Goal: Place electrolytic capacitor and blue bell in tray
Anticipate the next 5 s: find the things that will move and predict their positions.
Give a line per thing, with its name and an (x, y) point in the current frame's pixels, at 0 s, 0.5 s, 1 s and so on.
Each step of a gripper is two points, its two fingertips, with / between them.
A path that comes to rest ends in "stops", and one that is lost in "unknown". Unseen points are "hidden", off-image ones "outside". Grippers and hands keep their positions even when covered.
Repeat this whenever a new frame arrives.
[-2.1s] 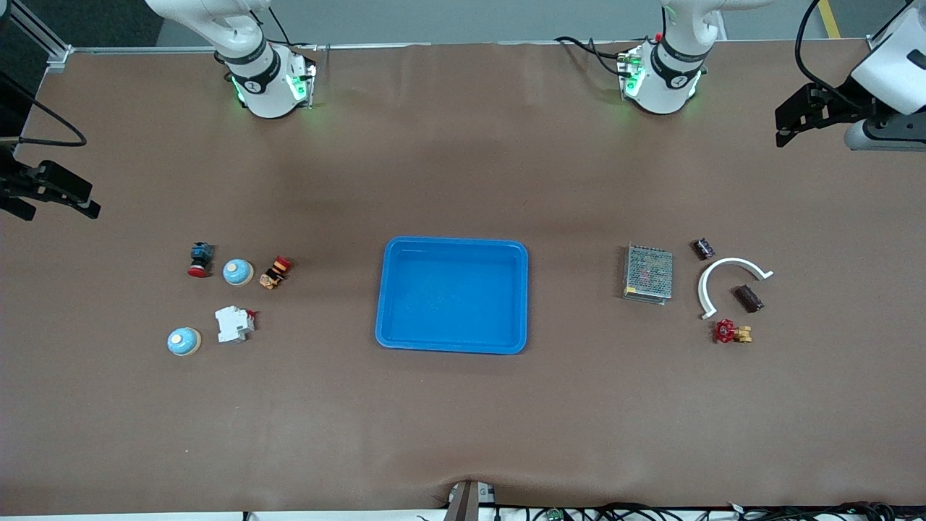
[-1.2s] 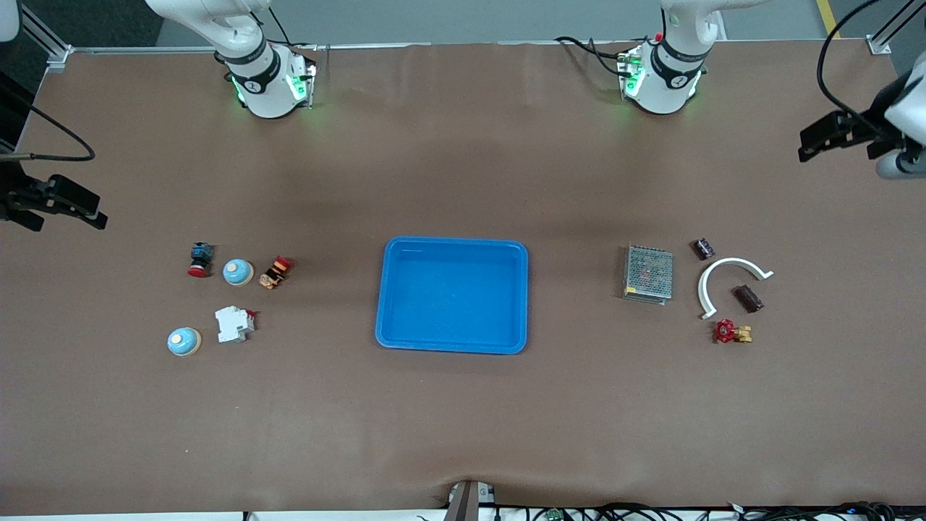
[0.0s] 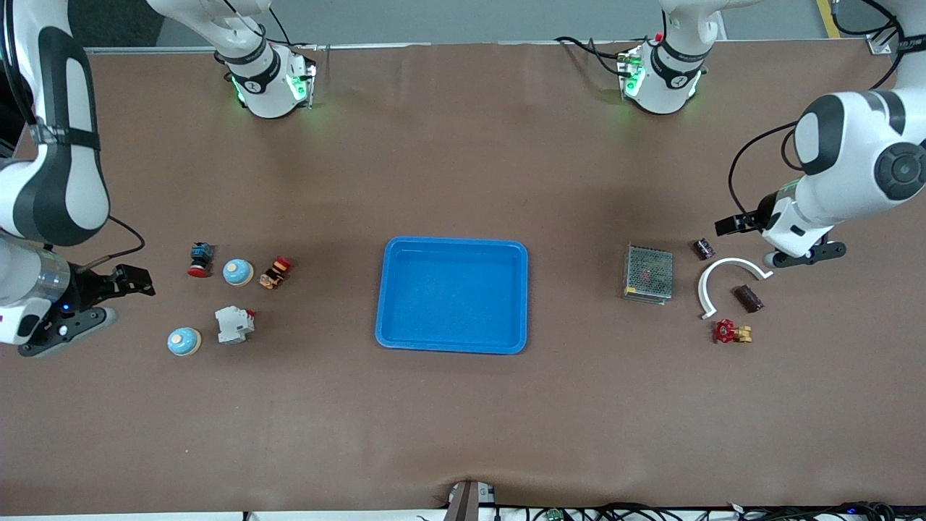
small black electrolytic capacitor: (703, 247) (703, 247) (703, 247) (700, 250) (694, 255) (674, 260) (590, 262) (520, 262) (491, 272) (494, 280) (497, 287)
light blue bell: (184, 342) (184, 342) (184, 342) (184, 342) (184, 342) (184, 341) (185, 340) (187, 338) (189, 337) (203, 324) (217, 312)
robot's left gripper: (719, 232)/(760, 224) (702, 246)/(734, 237) (695, 253)/(719, 244) (701, 253)/(713, 248) (706, 255)/(718, 250) (673, 267)/(685, 260) (587, 266)/(598, 257) (518, 260)/(527, 250) (494, 268)/(502, 257) (493, 281)/(499, 269) (496, 293)/(508, 271)
robot's right gripper: (104, 313)/(150, 291) (121, 338)/(156, 306) (138, 353)/(166, 318) (155, 359)/(180, 323) (161, 361)/(182, 325) (170, 356)/(190, 320) (174, 354)/(194, 319) (178, 350)/(194, 323) (179, 351)/(193, 326) (163, 352)/(180, 325) (197, 324)/(224, 303)

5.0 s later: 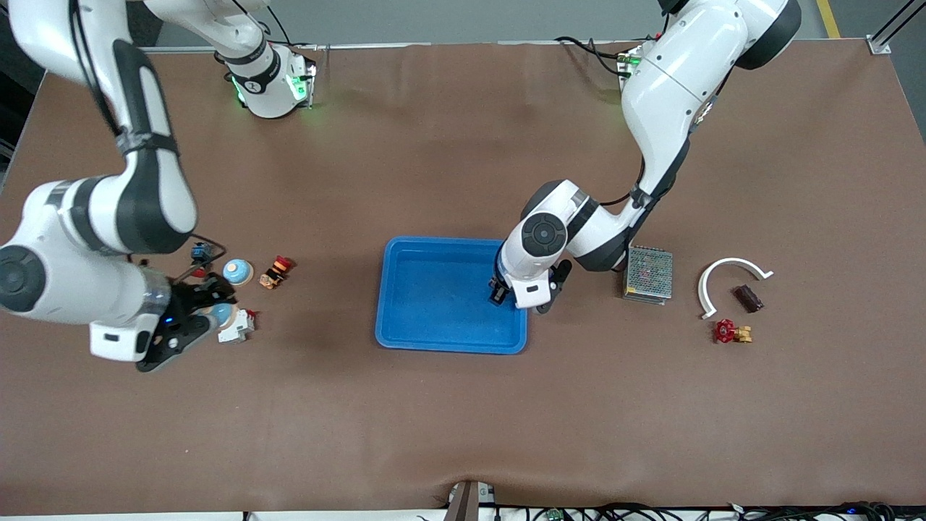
dark brown electrolytic capacitor: (748, 298) (748, 298) (748, 298) (748, 298) (748, 298) (748, 298) (748, 298) (748, 298) (750, 299) (747, 305) (692, 301)
light blue bell: (218, 311) (307, 286) (383, 268) (412, 263) (423, 267) (427, 269) stops
robot's left gripper: (495, 295)/(509, 271) (519, 324)/(540, 290) (637, 339)/(672, 311) (745, 339)/(785, 319) (775, 317)/(814, 301) (752, 308)/(788, 294) (746, 294)/(775, 282) (737, 301)/(761, 290) (737, 300)/(748, 295) (750, 308)/(762, 302) (736, 309)/(747, 301)
robot's right gripper: (204, 320)/(232, 300) (294, 279)/(326, 268) (372, 263)/(402, 258) (394, 262)/(423, 258) (403, 270)/(430, 265) (412, 273)/(438, 268) (415, 273)/(440, 267) (413, 273)/(444, 266) (395, 260)/(433, 251) (328, 253)/(370, 239) (261, 262)/(301, 242)

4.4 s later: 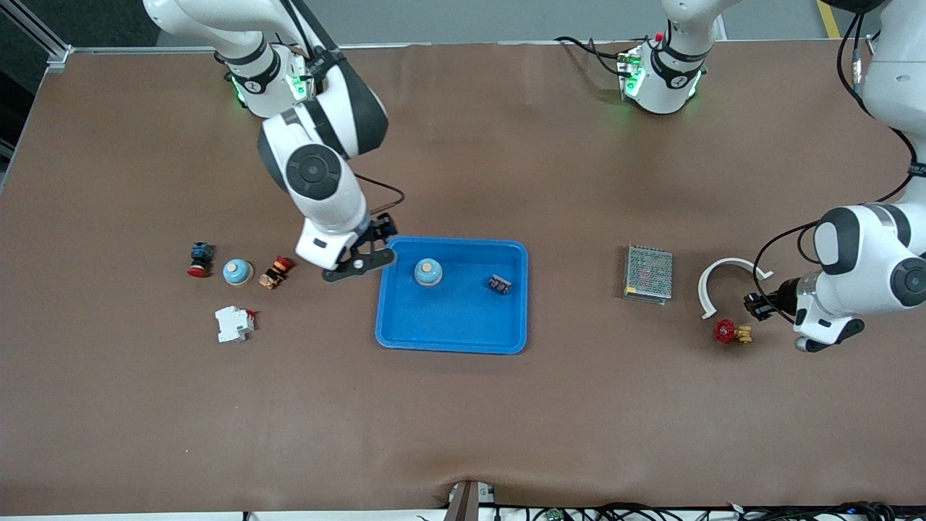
dark brown electrolytic capacitor: (757, 305) (702, 302) (648, 299) (594, 295) (541, 302) (508, 314) stops
robot's left gripper: (748, 306)/(759, 301) (742, 307)/(753, 299) (670, 308)/(681, 299) (589, 296)/(599, 286) (534, 304)/(543, 294) (500, 319)/(506, 307) (497, 318)/(502, 307) (495, 328)/(506, 303) (527, 357)/(544, 322) (593, 355)/(618, 321) (676, 338)/(711, 308)
robot's right gripper: (343, 253)/(385, 240) (273, 258)/(314, 240) (224, 278)/(260, 254) (206, 293)/(239, 267) (208, 300)/(238, 273) (213, 296)/(242, 270) (215, 289)/(243, 262) (216, 282)/(244, 255) (219, 277)/(246, 249) stops

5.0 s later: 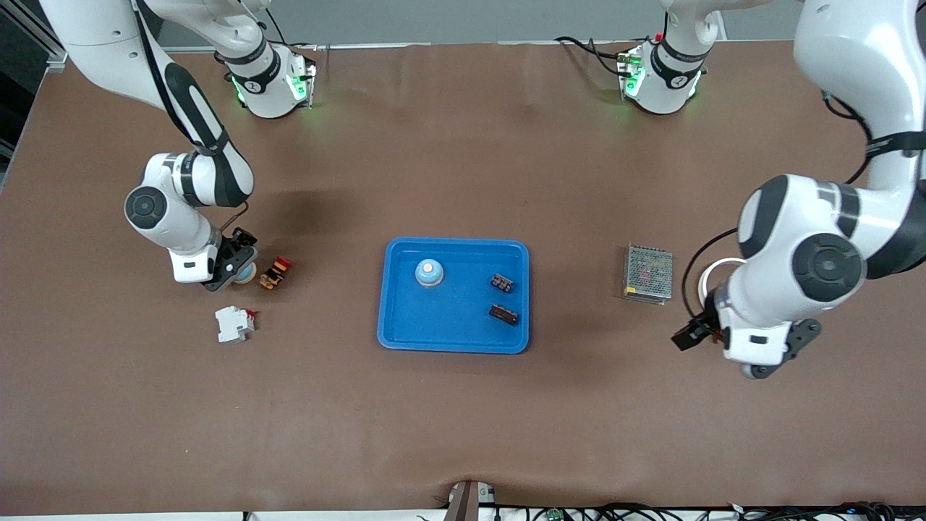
light blue bell: (242, 271) (242, 271) (240, 271) (227, 272) (264, 274) (337, 278) (396, 293) (417, 301) (421, 307) stops
robot's left gripper: (683, 337)/(719, 307) (749, 329)/(794, 307) (769, 317)/(820, 299) (776, 301)/(833, 288) (794, 250)/(859, 240) (780, 204)/(844, 195) (777, 193)/(841, 183) (777, 191)/(841, 181) (758, 186)/(819, 180) (752, 188)/(812, 182) (738, 186)/(799, 181)
robot's right gripper: (224, 280)/(251, 254) (225, 281)/(252, 255) (231, 279)/(249, 261) (224, 282)/(243, 263) (207, 276)/(234, 258) (323, 260)/(355, 254) (382, 288)/(411, 286) (407, 297)/(434, 296) (408, 304)/(435, 303) stops

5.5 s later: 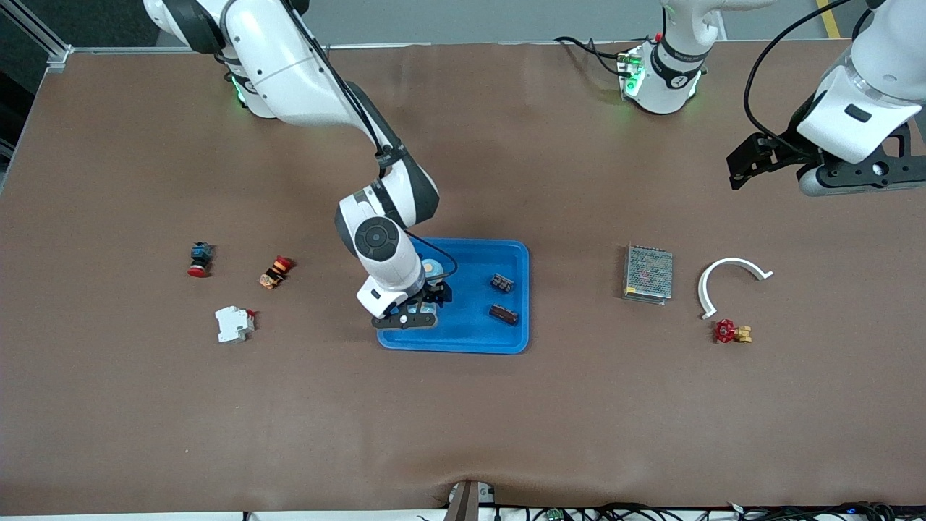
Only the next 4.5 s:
robot's left gripper: (734, 185)/(795, 181) (734, 188)/(795, 183) (733, 191)/(792, 186) (732, 188)/(792, 184) (734, 184)/(794, 179) (747, 185)/(807, 179) (764, 190)/(824, 183) (779, 199)/(840, 195) (785, 195)/(847, 190) (784, 192)/(847, 190)
robot's right gripper: (403, 305)/(441, 303) (374, 251)/(419, 244) (249, 158)/(303, 149) (116, 160)/(168, 151) (39, 202)/(95, 199) (30, 239)/(90, 235) (52, 244)/(112, 240) (44, 241)/(105, 237) stops

